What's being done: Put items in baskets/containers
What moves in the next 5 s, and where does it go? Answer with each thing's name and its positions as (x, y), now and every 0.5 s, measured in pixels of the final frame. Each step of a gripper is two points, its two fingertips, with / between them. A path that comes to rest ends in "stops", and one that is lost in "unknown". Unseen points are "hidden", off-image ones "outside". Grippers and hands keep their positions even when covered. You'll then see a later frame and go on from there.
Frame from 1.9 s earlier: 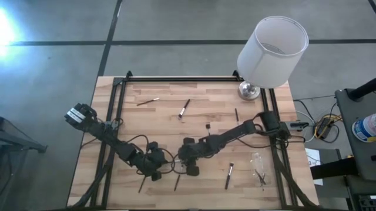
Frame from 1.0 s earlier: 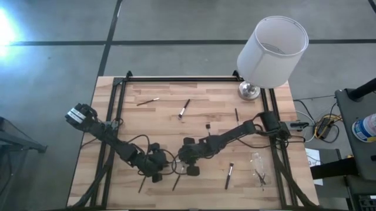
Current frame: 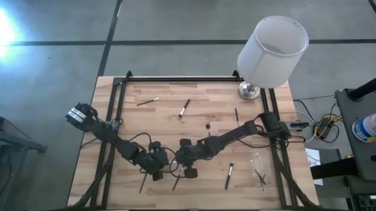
thin black makeup brush: (174, 162) (175, 159) (176, 156) (178, 155) (179, 155) (194, 157) (230, 161) (256, 164) (260, 165) hidden hidden
robot's left gripper: (168, 162)/(168, 164) (171, 160)/(171, 161) (180, 155)/(180, 156) (183, 155)/(183, 155) (184, 154)/(184, 155) (183, 150)/(183, 154) (180, 151)/(180, 155) stops
robot's right gripper: (178, 163)/(178, 163) (183, 159)/(183, 158) (188, 154)/(188, 153) (186, 155)/(186, 148) (184, 153)/(184, 152) (187, 156)/(187, 155) (231, 160)/(231, 159) (255, 158)/(255, 157) (259, 158)/(259, 157) (255, 154)/(255, 154) (259, 155)/(259, 155)

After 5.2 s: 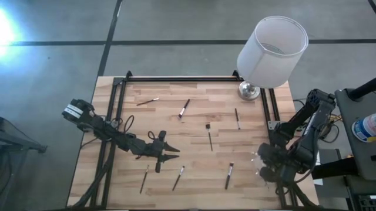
robot's left gripper: (180, 151)/(179, 156) (180, 152)/(179, 156) (180, 152)/(179, 156) (180, 151)/(179, 156) (177, 147)/(177, 147) (175, 145)/(175, 145) stops
robot's right gripper: (262, 158)/(262, 158) (255, 161)/(255, 161) (253, 156)/(253, 156) (254, 158)/(255, 155) (244, 148)/(244, 147) (217, 142)/(217, 142) (208, 132)/(208, 132) (207, 132)/(210, 129) (207, 129)/(210, 126) (207, 128)/(210, 126) (204, 128)/(207, 126)

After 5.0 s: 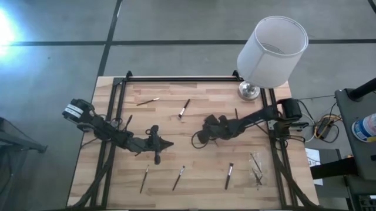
wide-headed makeup brush: (211, 134) (209, 135) (208, 136) (208, 136) (203, 136) (196, 137) (196, 138) (196, 138) (194, 138) (189, 138) (183, 139)
robot's left gripper: (174, 144)/(174, 144) (174, 144)/(174, 144) (174, 144)/(174, 144) (174, 144)/(174, 144) (174, 141)/(174, 141) (174, 142)/(174, 142) (175, 140)/(175, 143) (174, 141)/(175, 144) (174, 140)/(175, 143) (173, 139)/(174, 142) (173, 135)/(173, 138)
robot's right gripper: (204, 128)/(207, 126) (202, 128)/(202, 127) (201, 131)/(201, 131) (204, 134)/(206, 132) (203, 133)/(203, 133) (189, 135)/(189, 135) (202, 139)/(202, 138) (206, 146)/(208, 143) (206, 146)/(206, 146) (198, 145)/(198, 145) (190, 140)/(190, 140)

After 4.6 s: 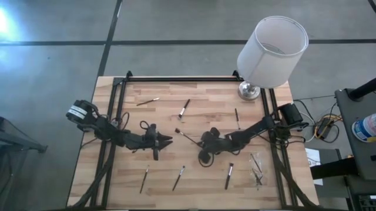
wide-headed makeup brush: (189, 138) (182, 139) (175, 139) (171, 140) (173, 140) (174, 141) (174, 141) (175, 142) (176, 142) stops
robot's left gripper: (173, 138)/(173, 141) (172, 134)/(172, 137) (170, 138)/(170, 142) (171, 137)/(171, 141) (173, 141)/(172, 145) (176, 142)/(176, 146) (176, 141)/(176, 145) (176, 143)/(176, 144) stops
robot's right gripper: (197, 144)/(197, 144) (187, 140)/(187, 140) (180, 141)/(180, 141) (178, 146)/(178, 146) (178, 146)/(178, 146) (178, 147)/(178, 147) (178, 149)/(178, 149) (177, 151)/(177, 150) (182, 147)/(183, 144) (181, 151)/(182, 142) (178, 145)/(180, 136)

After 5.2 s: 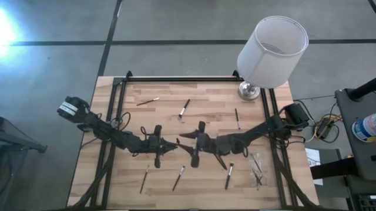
wide-headed makeup brush: (177, 144) (177, 144) (176, 145) (206, 146) (246, 154) (254, 161) (256, 163) (256, 163) (256, 164) hidden hidden
robot's left gripper: (178, 146)/(178, 146) (178, 146)/(178, 147) (178, 146)/(178, 147) (176, 145)/(176, 148) (176, 145)/(176, 148) (176, 145)/(176, 148) (176, 145)/(176, 148) (176, 146)/(176, 149) (174, 154)/(174, 156) (174, 158)/(174, 160) (179, 165)/(180, 170)
robot's right gripper: (178, 143)/(179, 135) (172, 144)/(173, 141) (174, 145)/(174, 145) (204, 145)/(204, 145) (243, 153)/(243, 153) (254, 156)/(254, 156) (253, 159)/(253, 159) (254, 165)/(255, 160) (252, 162)/(252, 162) (243, 156)/(243, 156) (241, 158)/(241, 158)

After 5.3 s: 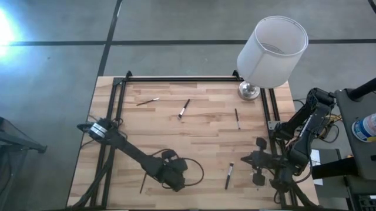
black and silver makeup brush: hidden (175, 176) hidden hidden hidden hidden hidden hidden hidden hidden (244, 161)
robot's left gripper: (181, 166)/(183, 170) (182, 165)/(183, 170) (178, 168)/(178, 168) (178, 169)/(178, 169) (178, 160)/(178, 160) (178, 156)/(178, 156) (179, 158)/(179, 158) (179, 158)/(179, 158) (179, 158)/(179, 158) (177, 155)/(177, 159) (177, 156)/(177, 159)
robot's right gripper: (241, 159)/(241, 159) (241, 160)/(241, 160) (241, 160)/(241, 160) (241, 159)/(241, 159) (234, 158)/(234, 158) (217, 155)/(217, 153) (186, 162)/(187, 154) (175, 163)/(176, 155) (175, 161)/(175, 160) (209, 162)/(210, 161) (245, 159)/(245, 159)

